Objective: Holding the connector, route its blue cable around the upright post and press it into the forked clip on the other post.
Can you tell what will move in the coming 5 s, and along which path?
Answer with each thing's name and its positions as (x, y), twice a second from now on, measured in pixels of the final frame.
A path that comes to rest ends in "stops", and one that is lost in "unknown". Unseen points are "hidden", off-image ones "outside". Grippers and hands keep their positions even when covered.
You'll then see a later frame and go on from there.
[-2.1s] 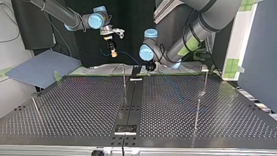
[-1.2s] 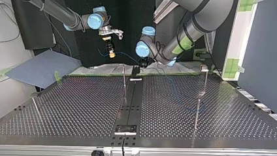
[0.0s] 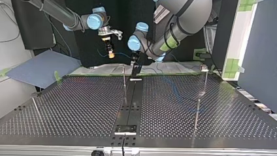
robot's left gripper: (133, 63) (134, 67) (136, 67) (136, 67) (137, 66) (137, 67) (134, 67) (134, 67) (134, 67) (136, 69) (137, 71)
robot's right gripper: (112, 55) (111, 56) (111, 56) (110, 56) (110, 55) (110, 56) (109, 58) (105, 63) (102, 64) (101, 64) (100, 67)

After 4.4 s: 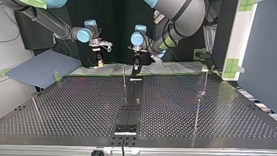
robot's left gripper: (136, 69) (136, 70) (137, 71) (136, 73) (137, 76) (134, 71) (126, 66) (126, 66) (127, 66) (125, 62) (127, 55)
robot's right gripper: (101, 64) (100, 66) (100, 68) (98, 70) stops

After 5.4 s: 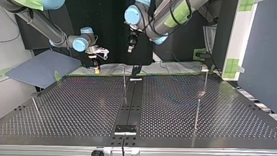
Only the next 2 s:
robot's left gripper: (130, 49) (135, 45) (139, 42) (144, 38) (146, 38)

